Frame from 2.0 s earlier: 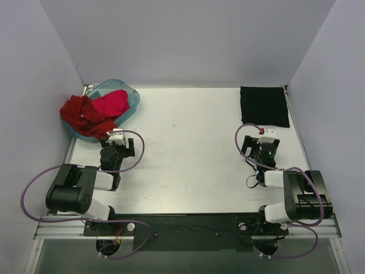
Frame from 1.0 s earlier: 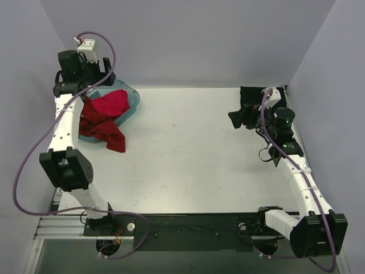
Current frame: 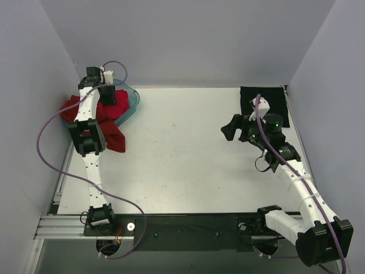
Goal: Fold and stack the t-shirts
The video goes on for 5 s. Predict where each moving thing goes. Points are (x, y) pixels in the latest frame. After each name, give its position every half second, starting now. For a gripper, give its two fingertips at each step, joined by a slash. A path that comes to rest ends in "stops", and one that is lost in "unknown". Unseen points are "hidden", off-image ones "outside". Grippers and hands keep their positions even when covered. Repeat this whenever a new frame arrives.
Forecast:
bright crimson t-shirt: (112, 104) (100, 77) (119, 28) (191, 142) (195, 154) (195, 146) (199, 134) (218, 145) (226, 156) (231, 161) (230, 160)
robot's left gripper: (113, 104)/(115, 104) (94, 52)/(95, 52) (106, 1)/(108, 3) (190, 124)/(194, 135) (171, 118)/(177, 130) (147, 123)/(156, 131) (127, 95)/(140, 103) (143, 109)/(152, 118) (189, 154)/(189, 168) (217, 187)/(212, 203) (215, 188)/(215, 188)
robot's right gripper: (221, 128)/(240, 126) (221, 121)/(240, 118) (218, 112)/(236, 108) (227, 120)/(245, 120) (218, 143)/(233, 145) (205, 160)/(207, 160) (205, 98)/(206, 97) (239, 113)/(241, 113) (260, 134)/(261, 135) (259, 143)/(274, 153) (245, 149)/(258, 157)

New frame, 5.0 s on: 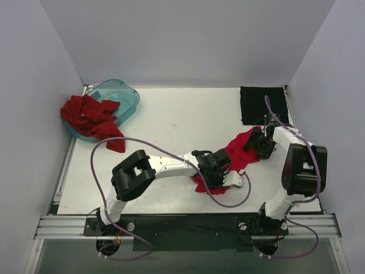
bright crimson t-shirt: (230, 160) (221, 139) (213, 134) (186, 158) (185, 153) (185, 153) (192, 152) (203, 154) (207, 163) (204, 160) (203, 161)
robot's left gripper: (215, 188)/(215, 188) (194, 131)/(194, 131) (153, 125)/(153, 125) (158, 133)/(159, 134) (153, 122)/(161, 133) (151, 170)/(152, 185) (151, 175)/(151, 175) (146, 148)/(146, 148) (155, 152)/(155, 152) (154, 145)/(154, 145) (154, 148)/(154, 148)
robot's right gripper: (245, 151)/(256, 157) (257, 136)/(259, 138) (248, 152)/(250, 153) (233, 148)/(240, 154) (236, 134)/(247, 139) (221, 151)/(235, 152) (225, 155)/(226, 155) (227, 145)/(228, 145) (229, 130)/(241, 135) (229, 173)/(245, 174) (245, 166)/(258, 174)

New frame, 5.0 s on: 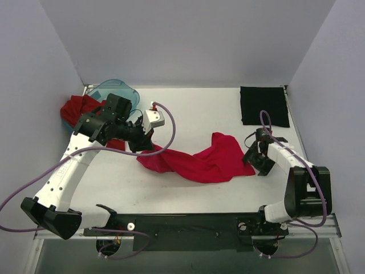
bright crimson t-shirt: (202, 161) (201, 161) (214, 147) (208, 149) (205, 151) (205, 151) (205, 151) (206, 150) (199, 141) (203, 144) (186, 107)
robot's left gripper: (154, 148)/(154, 148) (153, 149)/(153, 149) (149, 163)/(149, 163) (148, 169)/(148, 169) (148, 170)/(148, 170) (148, 170)/(148, 170) (147, 170)/(147, 170) (148, 169)/(148, 169) (134, 150)/(134, 150) (125, 125)/(125, 125) (114, 50)/(114, 50)
robot's right gripper: (245, 166)/(258, 174) (248, 163)/(249, 164) (233, 94)/(235, 95) (220, 126)/(231, 129) (206, 150)/(220, 148) (220, 153)/(224, 151) (216, 154)/(223, 153) (214, 156)/(218, 154) (233, 135)/(235, 135) (263, 125)/(265, 126) (245, 53)/(247, 54)

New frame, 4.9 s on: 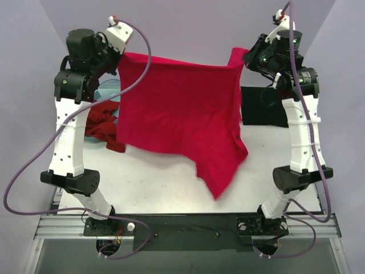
bright crimson t-shirt: (185, 111) (189, 79) (201, 121) (200, 150) (196, 155) (196, 155) (195, 155) (194, 149) (200, 142) (205, 136) (198, 109)
robot's left gripper: (118, 54)/(118, 54) (103, 60)/(103, 60) (96, 79)/(96, 79) (128, 101)/(128, 101) (133, 96)/(144, 106) (136, 171)/(137, 188) (134, 176)/(134, 193) (132, 176)/(132, 176) (117, 124)/(117, 124) (105, 90)/(105, 90) (101, 37)/(101, 37)
robot's right gripper: (243, 56)/(245, 57) (268, 57)/(270, 57) (293, 82)/(296, 82) (230, 73)/(232, 73) (230, 108)/(245, 109) (247, 182)/(262, 190) (241, 192)/(253, 203) (238, 189)/(239, 190) (278, 128)/(279, 129) (277, 98)/(279, 99) (283, 38)/(284, 40)

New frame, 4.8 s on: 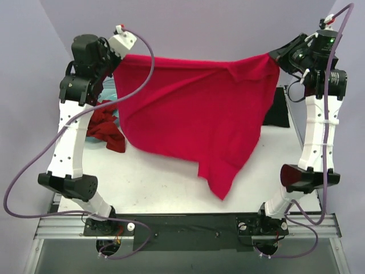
bright crimson t-shirt: (197, 111) (201, 104) (196, 137) (192, 167) (194, 162) (194, 160) (194, 160) (194, 161) (195, 163) stops
robot's left gripper: (109, 54)/(109, 54) (107, 65)/(107, 65) (123, 166)/(123, 166) (120, 188)/(120, 188) (121, 175)/(121, 175) (119, 168)/(124, 174) (132, 170)/(135, 178) (129, 187)/(130, 197) (123, 185)/(123, 185) (124, 176)/(124, 184) (128, 178)/(128, 184)
robot's right gripper: (271, 52)/(272, 54) (273, 72)/(274, 73) (248, 178)/(250, 179) (246, 190)/(247, 191) (241, 164)/(242, 165) (241, 160)/(243, 161) (255, 157)/(265, 163) (251, 186)/(259, 195) (260, 187)/(261, 189) (264, 176)/(271, 185) (230, 178)/(238, 179)

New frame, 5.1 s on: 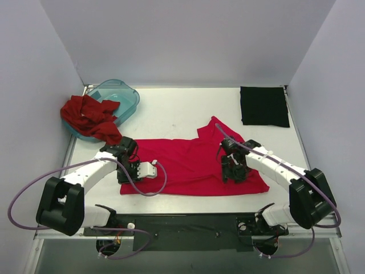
bright crimson t-shirt: (195, 164) (195, 164) (195, 164) (195, 163) (195, 162) (195, 162) (195, 161) (196, 159) stops
robot's left gripper: (129, 178)/(129, 184) (129, 179)/(129, 179) (128, 177)/(127, 184) (125, 177)/(125, 177) (125, 174)/(125, 175) (124, 169)/(125, 174) (132, 163)/(132, 169) (143, 168)/(143, 174) (136, 172)/(136, 177) (127, 161)/(129, 166) (130, 167)/(130, 167)
robot's right gripper: (225, 182)/(234, 183) (223, 183)/(227, 182) (222, 172)/(224, 172) (223, 169)/(224, 169) (222, 163)/(223, 163) (222, 164)/(224, 163) (224, 162)/(225, 162) (220, 153)/(222, 153) (224, 156)/(226, 156) stops

